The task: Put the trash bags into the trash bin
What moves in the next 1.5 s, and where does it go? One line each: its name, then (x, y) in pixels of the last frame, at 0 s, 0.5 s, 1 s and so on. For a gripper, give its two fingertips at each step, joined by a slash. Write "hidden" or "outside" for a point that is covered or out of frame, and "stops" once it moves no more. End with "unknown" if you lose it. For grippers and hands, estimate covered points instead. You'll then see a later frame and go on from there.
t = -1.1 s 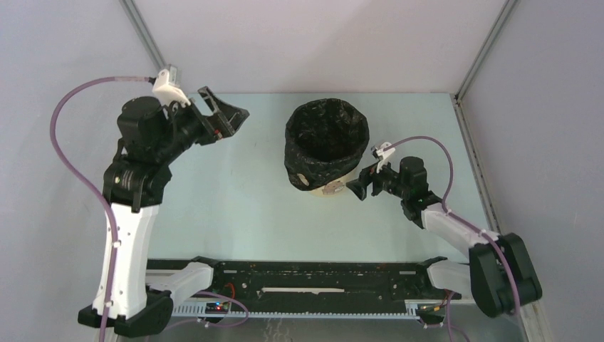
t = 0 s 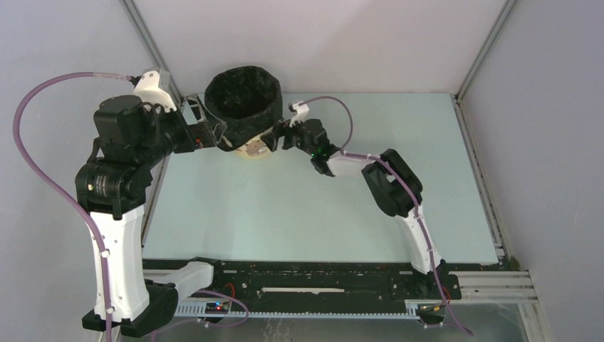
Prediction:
cream trash bin with black liner: (243, 111) (239, 105) (234, 99) (229, 94)
robot's right gripper: (264, 135)/(280, 129) (240, 125)/(259, 122) (289, 137)/(313, 133) (384, 166)/(414, 164)

